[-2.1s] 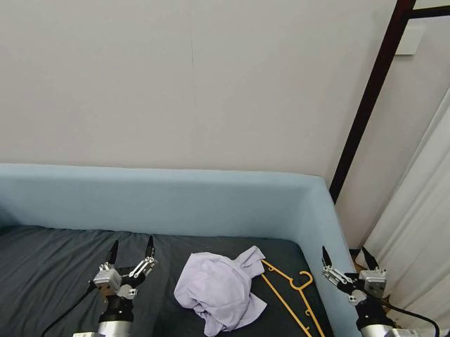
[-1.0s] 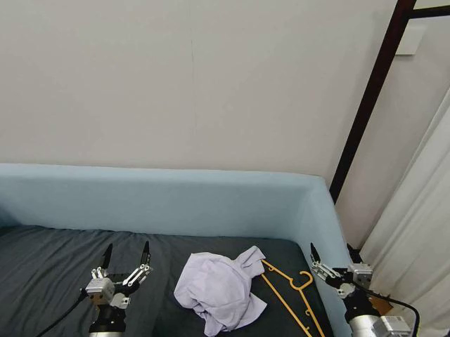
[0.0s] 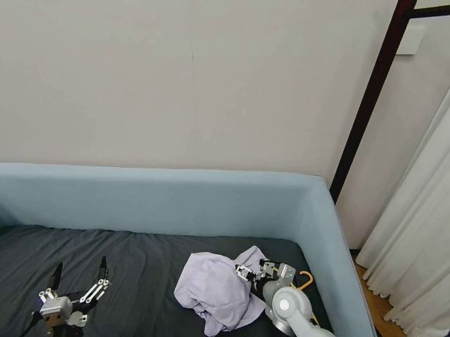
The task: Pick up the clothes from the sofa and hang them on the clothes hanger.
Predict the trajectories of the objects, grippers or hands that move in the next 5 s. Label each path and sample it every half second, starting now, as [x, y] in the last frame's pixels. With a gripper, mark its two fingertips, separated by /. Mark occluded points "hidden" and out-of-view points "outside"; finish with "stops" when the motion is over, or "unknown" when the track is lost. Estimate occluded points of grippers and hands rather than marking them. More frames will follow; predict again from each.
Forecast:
lavender shirt: [220, 290] [219, 290] [219, 290] [223, 283] [230, 271] [255, 211] [277, 172] [271, 210] [239, 281] [234, 283] [231, 283]
robot's left gripper: [62, 266]/[102, 259] [65, 266]/[104, 259] [72, 264]/[110, 258] [76, 266]/[113, 260] [79, 266]/[116, 259] [78, 264]/[116, 258] [82, 259]/[120, 252] [69, 262]/[107, 254] [51, 271]/[92, 263] [69, 269]/[107, 262] [72, 268]/[110, 262]
robot's right gripper: [256, 277]/[237, 266] [246, 294]/[230, 285] [240, 293]/[234, 290] [235, 281]/[235, 281] [242, 215]/[242, 215] [265, 130]/[265, 130] [311, 55]/[310, 55] [261, 146]/[261, 146] [219, 233]/[219, 233] [217, 236]/[208, 235] [269, 251]/[249, 257]

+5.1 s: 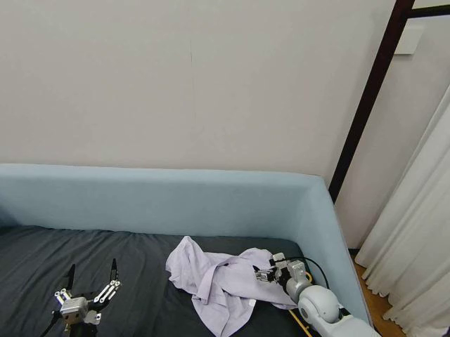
robot's left gripper: [74, 267]/[111, 261] [75, 270]/[113, 264] [77, 270]/[114, 263] [123, 278]/[150, 281] [168, 293]/[190, 304] [179, 302]/[200, 313] [188, 296]/[208, 307] [190, 296]/[210, 306] [196, 296]/[210, 303] [200, 300]/[215, 308] [197, 295]/[211, 302]
robot's right gripper: [273, 256]/[253, 263] [279, 267]/[267, 272] [275, 272]/[271, 273] [270, 262]/[270, 262] [268, 259]/[268, 259] [265, 260]/[265, 260] stops

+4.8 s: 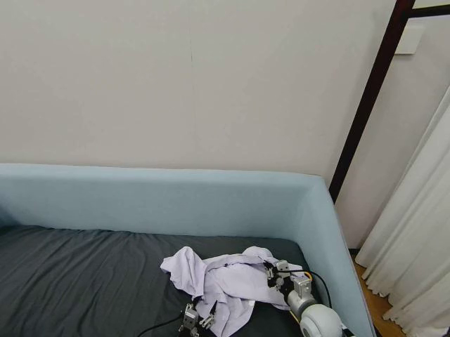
lavender shirt: [229, 283] [229, 283] [229, 284] [231, 274] [205, 218] [198, 218] [206, 212] [209, 223] [206, 242] [194, 232] [183, 222]
robot's left gripper: [202, 295]/[216, 302] [195, 294]/[207, 299] [196, 297]/[197, 297] [172, 259]/[172, 259] [126, 157]/[126, 157] [108, 115]/[108, 115] [118, 131]/[118, 131] [103, 101]/[103, 101] [142, 206]/[142, 206] [120, 173]/[120, 173] [91, 142]/[91, 142]
robot's right gripper: [265, 262]/[265, 262] [264, 262]/[264, 262] [265, 262]/[265, 262] [267, 240]/[266, 240] [277, 170]/[277, 170] [289, 133]/[289, 133] [292, 143]/[292, 143] [301, 110]/[301, 110] [285, 213]/[284, 213] [267, 182]/[267, 182] [267, 170]/[267, 170]

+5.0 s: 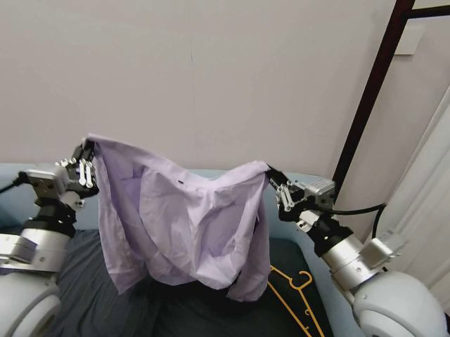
lavender shirt: [183, 222] [192, 267] [194, 288] [191, 291] [190, 291] [190, 291] [190, 291] [189, 291] [184, 287] stops
orange clothes hanger: [290, 296] [290, 296] [290, 296] [290, 296] [289, 296] [289, 296] [288, 296] [283, 273] [250, 254] [222, 255] [213, 259]
robot's left gripper: [91, 142]/[91, 142] [131, 221]/[131, 221] [141, 218]/[141, 218] [142, 217]/[142, 217] [143, 217]/[143, 217] [144, 217]/[144, 217] [144, 218]/[144, 218] [141, 215]/[141, 216] [134, 209]/[134, 209] [129, 201]/[130, 201] [134, 205]/[135, 205]
robot's right gripper: [267, 170]/[267, 170] [249, 228]/[249, 229] [268, 253]/[262, 255] [294, 278]/[275, 284] [312, 289]/[291, 295] [314, 292]/[297, 297] [305, 300]/[301, 302] [302, 290]/[301, 290] [279, 246]/[278, 246] [253, 254]/[252, 255] [239, 256]/[238, 257]

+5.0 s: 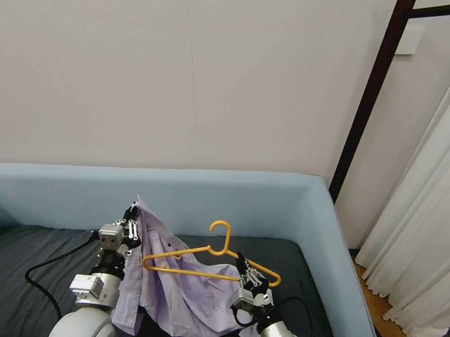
lavender shirt: [184, 284] [186, 284] [193, 292] [186, 296] [186, 293] [185, 283] [187, 289] [189, 287] [191, 283] stops
orange clothes hanger: [213, 259] [224, 253] [215, 249] [220, 254] [215, 253] [218, 238] [213, 247] [219, 244] [228, 239] [231, 239] [233, 242]
robot's left gripper: [134, 205]/[135, 205] [137, 206]/[137, 206] [157, 226]/[158, 226] [175, 243]/[175, 243] [193, 260]/[193, 260] [187, 266]/[187, 266] [203, 264]/[203, 264] [203, 272]/[203, 272] [187, 267]/[187, 267] [179, 263]/[179, 263] [163, 255]/[163, 255]
robot's right gripper: [239, 256]/[238, 257] [248, 249]/[248, 250] [238, 246]/[237, 247] [246, 251]/[245, 252] [236, 250]/[236, 251] [246, 231]/[245, 231] [239, 243]/[239, 243] [231, 242]/[230, 243] [255, 236]/[254, 236] [252, 238]/[251, 238] [259, 243]/[258, 244]

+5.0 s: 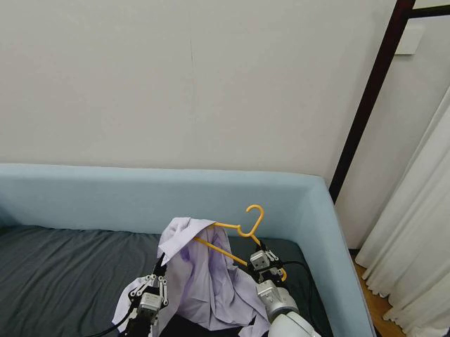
lavender shirt: [192, 282] [189, 282] [188, 291] [186, 293] [184, 290] [184, 281] [187, 275] [187, 274] [184, 280] [179, 287] [178, 296]
orange clothes hanger: [233, 242] [224, 242] [211, 246] [197, 248] [195, 245] [205, 233] [212, 222] [212, 219] [202, 226] [191, 236] [185, 248]
robot's left gripper: [163, 255]/[163, 255] [168, 249]/[168, 249] [169, 242]/[170, 242] [171, 239]/[171, 239] [192, 250]/[192, 250] [196, 263]/[196, 263] [195, 262]/[196, 263] [148, 253]/[170, 264] [148, 207]/[165, 237] [138, 230]/[143, 260] [153, 243]/[160, 268]
robot's right gripper: [259, 243]/[258, 244] [250, 245]/[249, 245] [239, 242]/[238, 242] [231, 242]/[231, 242] [226, 241]/[225, 242] [241, 228]/[240, 229] [244, 223]/[243, 223] [250, 213]/[249, 213] [240, 221]/[239, 221] [222, 222]/[221, 223] [212, 233]/[212, 233]

